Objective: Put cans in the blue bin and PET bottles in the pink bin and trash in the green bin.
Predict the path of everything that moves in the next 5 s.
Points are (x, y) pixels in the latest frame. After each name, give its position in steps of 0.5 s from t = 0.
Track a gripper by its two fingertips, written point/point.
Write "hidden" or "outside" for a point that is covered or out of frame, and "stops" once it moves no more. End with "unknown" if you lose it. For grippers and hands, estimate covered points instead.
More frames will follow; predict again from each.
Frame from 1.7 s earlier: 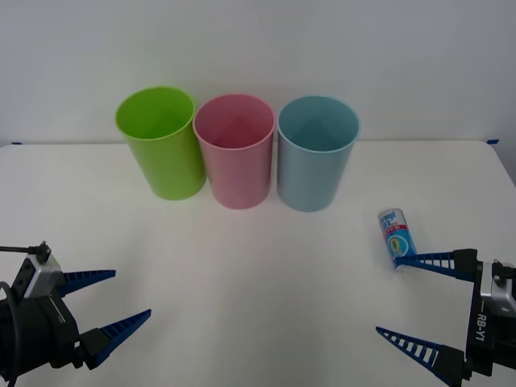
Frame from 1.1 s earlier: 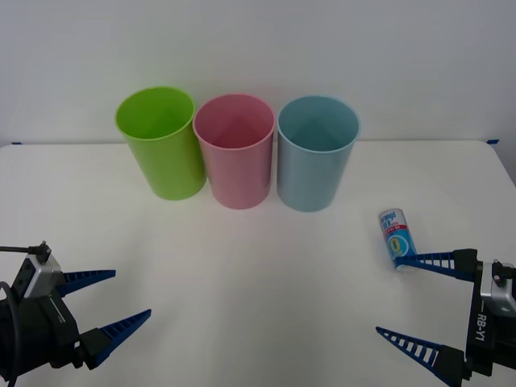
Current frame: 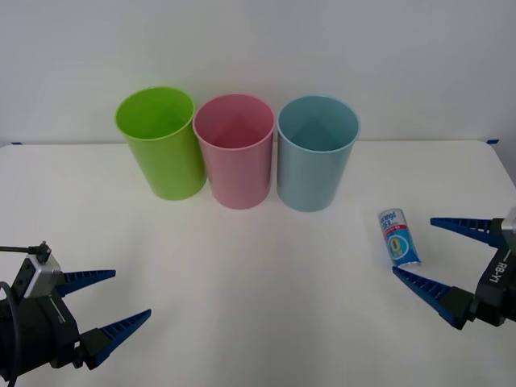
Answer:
robot's right gripper: (396, 272)/(429, 226) (407, 254)/(449, 217) (413, 244)/(456, 218) (408, 233)/(453, 215) (395, 230)/(440, 215) (391, 233)/(436, 220) (390, 235)/(434, 224) (382, 240)/(424, 231) (376, 246)/(417, 236) (374, 248)/(415, 238) (389, 247)/(403, 243)

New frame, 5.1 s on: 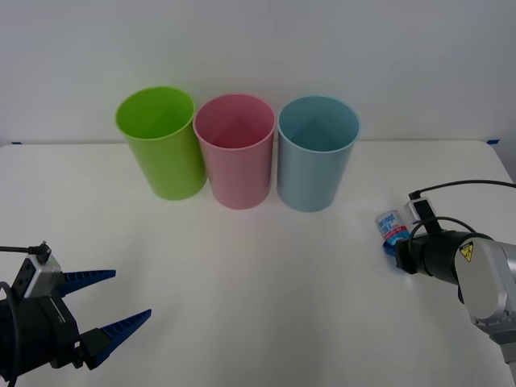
blue and white cider can: (400, 239) (390, 226) (389, 215) (415, 208) (444, 170) (459, 129) (412, 86) (357, 63) (331, 74) (318, 85) (311, 113)
robot's right gripper: (392, 246)/(400, 244) (383, 239)/(389, 237) (369, 211)/(372, 210) (396, 220)/(399, 218) (422, 210)/(425, 206) (427, 122)/(432, 118) (383, 81)/(388, 78) (334, 60)/(338, 57) (310, 69)/(314, 67) (304, 88)/(308, 86) (298, 95)/(312, 87)

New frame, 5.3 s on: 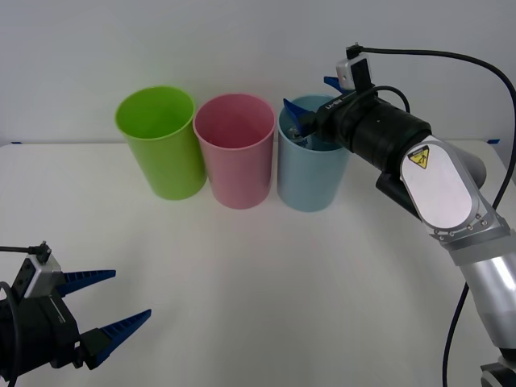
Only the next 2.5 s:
blue and white cider can: (302, 148) (305, 165) (305, 165) hidden hidden hidden
robot's right gripper: (287, 100)/(323, 80) (284, 99)/(327, 76) (281, 63)/(326, 42) (332, 96)/(374, 65) (387, 192)/(424, 147) (405, 275)/(435, 222)

